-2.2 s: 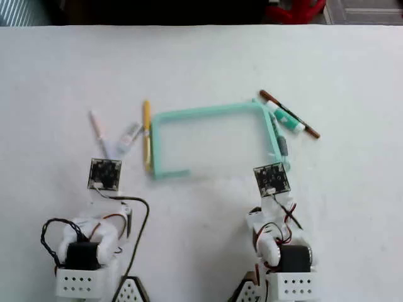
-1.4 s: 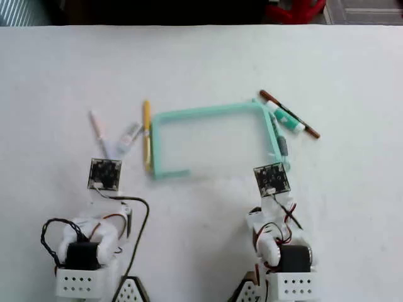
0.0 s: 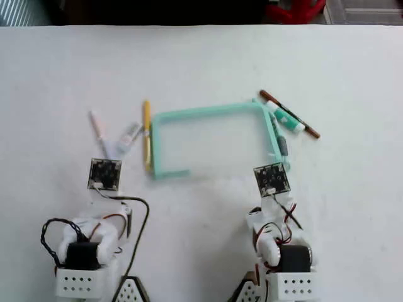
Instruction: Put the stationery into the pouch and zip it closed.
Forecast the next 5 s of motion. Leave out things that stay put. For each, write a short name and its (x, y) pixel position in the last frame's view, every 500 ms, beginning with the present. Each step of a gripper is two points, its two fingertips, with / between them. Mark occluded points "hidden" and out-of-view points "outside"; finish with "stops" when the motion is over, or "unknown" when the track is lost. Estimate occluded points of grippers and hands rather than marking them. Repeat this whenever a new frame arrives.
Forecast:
left gripper: (107, 206)/(113, 207) (107, 206)/(113, 207) (107, 206)/(113, 207) (107, 206)/(113, 207) (107, 206)/(113, 207) (107, 206)/(113, 207) (107, 206)/(113, 207) (107, 206)/(113, 207) (108, 170)/(114, 170) (98, 166)/(104, 167) (96, 169)/(102, 171)
right gripper: (264, 205)/(271, 204) (264, 205)/(271, 204) (264, 205)/(271, 204) (264, 205)/(271, 204) (264, 205)/(271, 204) (264, 205)/(270, 204) (263, 205)/(270, 204) (260, 206)/(266, 204) (256, 179)/(262, 178) (256, 172)/(262, 169) (266, 163)/(274, 161)

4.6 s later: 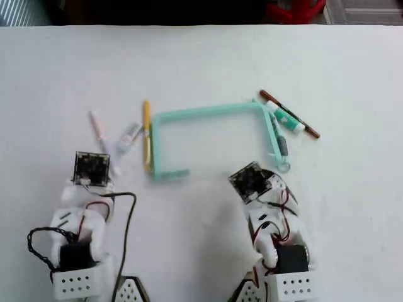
translucent pouch with mint zipper: (215, 140) (215, 140) (215, 140) (215, 140) (215, 140) (215, 140) (214, 141) (212, 141) (211, 141) (209, 137) (206, 132)
left gripper: (96, 167)/(101, 169) (96, 170)/(102, 171) (97, 172)/(102, 174) (98, 173)/(103, 175) (99, 172)/(104, 174) (99, 172)/(104, 174) (99, 172)/(104, 174) (99, 172)/(104, 174) (99, 172)/(104, 174) (108, 170)/(113, 172) (130, 159)/(149, 166)
right gripper: (256, 172)/(262, 169) (268, 161)/(277, 159) (280, 151)/(292, 150) (282, 141)/(299, 141) (273, 135)/(292, 133) (268, 133)/(287, 130) (273, 133)/(290, 130) (277, 137)/(293, 134) (281, 142)/(289, 140) (285, 124)/(291, 122) (259, 96)/(268, 93)

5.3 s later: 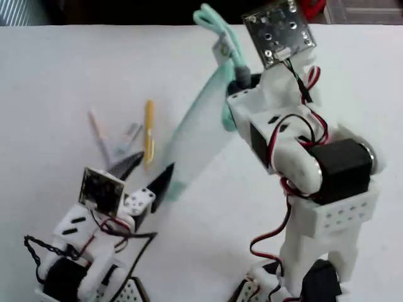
translucent pouch with mint zipper: (203, 128) (203, 130) (173, 133) (166, 155) (181, 135) (187, 137) (194, 140) (179, 122) (183, 119) (172, 133) (171, 135)
left gripper: (144, 152)/(174, 162) (163, 155)/(195, 174) (161, 152)/(195, 168) (164, 152)/(195, 169) (107, 136)/(142, 137) (108, 130)/(144, 131) (109, 123)/(145, 125) (130, 129)/(165, 134) (135, 132)/(169, 139) (133, 133)/(166, 139) (137, 133)/(170, 141)
right gripper: (239, 78)/(249, 75) (194, 57)/(205, 53) (149, 65)/(161, 59) (139, 69)/(151, 62) (188, 62)/(207, 52) (177, 56)/(193, 48) (165, 51)/(179, 44) (163, 29)/(177, 23) (171, 64)/(182, 58) (132, 107)/(139, 98) (130, 100)/(138, 90)

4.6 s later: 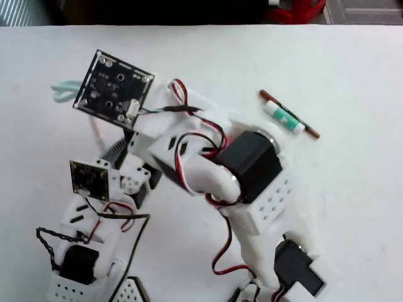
translucent pouch with mint zipper: (169, 135) (172, 135) (174, 134) (163, 136) (124, 133) (114, 131) (170, 152) (207, 174) (205, 146) (198, 147) (198, 143)
yellow pen: hidden hidden hidden (149, 135) hidden (149, 135) hidden (171, 130) stops
left gripper: (132, 133)/(166, 140) (139, 133)/(172, 141) (145, 133)/(178, 143) (149, 139)/(181, 150) (135, 143)/(167, 149) (110, 132)/(143, 131) (106, 130)/(140, 129) (117, 147)/(148, 146) (129, 160)/(156, 164) (126, 154)/(147, 159) (135, 149)/(156, 154)
right gripper: (125, 116)/(131, 106) (131, 96)/(140, 87) (137, 76)/(149, 67) (125, 79)/(138, 70) (111, 93)/(122, 84) (132, 83)/(145, 74) (157, 82)/(173, 71) (183, 68)/(204, 57) (191, 69)/(209, 60) (191, 70)/(209, 61) (192, 64)/(209, 56)

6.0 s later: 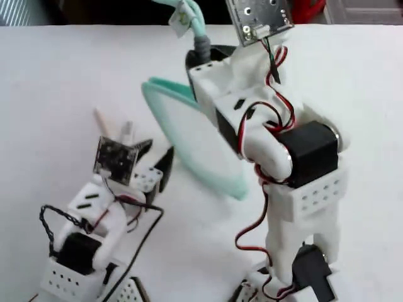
translucent pouch with mint zipper: (198, 136) (180, 142) (164, 129) (174, 135) (182, 175) (168, 168) (160, 164) (148, 160) (134, 143) (193, 140) (160, 118)
left gripper: (152, 140)/(174, 146) (164, 142)/(188, 151) (151, 144)/(180, 150) (131, 133)/(165, 134) (114, 117)/(148, 116) (102, 124)/(139, 123) (109, 142)/(149, 145) (133, 144)/(171, 154) (120, 132)/(155, 138) (102, 124)/(138, 122) (115, 123)/(152, 123)
right gripper: (193, 50)/(210, 46) (150, 75)/(165, 69) (149, 57)/(167, 52) (164, 53)/(183, 46) (148, 96)/(165, 85) (134, 95)/(149, 84) (118, 85)/(131, 75) (98, 79)/(114, 69) (117, 68)/(135, 59) (186, 35)/(206, 29) (186, 37)/(205, 29)

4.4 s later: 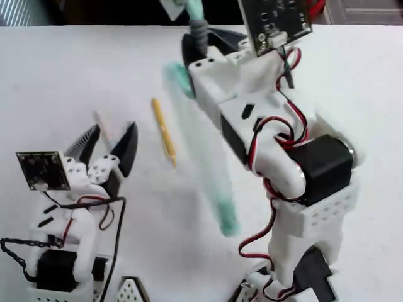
translucent pouch with mint zipper: (202, 145) (158, 121) (171, 95) (190, 75) (226, 86) (218, 109) (211, 112) (205, 109) (200, 106) (202, 122) (206, 111)
left gripper: (99, 124)/(135, 121) (114, 122)/(151, 123) (121, 126)/(156, 127) (129, 131)/(162, 132) (136, 134)/(172, 138) (154, 145)/(183, 155) (151, 143)/(184, 154) (143, 139)/(182, 148) (135, 134)/(181, 143) stops
right gripper: (187, 33)/(207, 28) (183, 40)/(202, 31) (202, 18)/(219, 15) (218, 0)/(234, 0) (222, 2)/(239, 0) (223, 14)/(240, 12) (219, 15)/(236, 15) (213, 14)/(231, 14) (208, 13)/(225, 14) (207, 23)/(227, 21) (208, 23)/(227, 21)

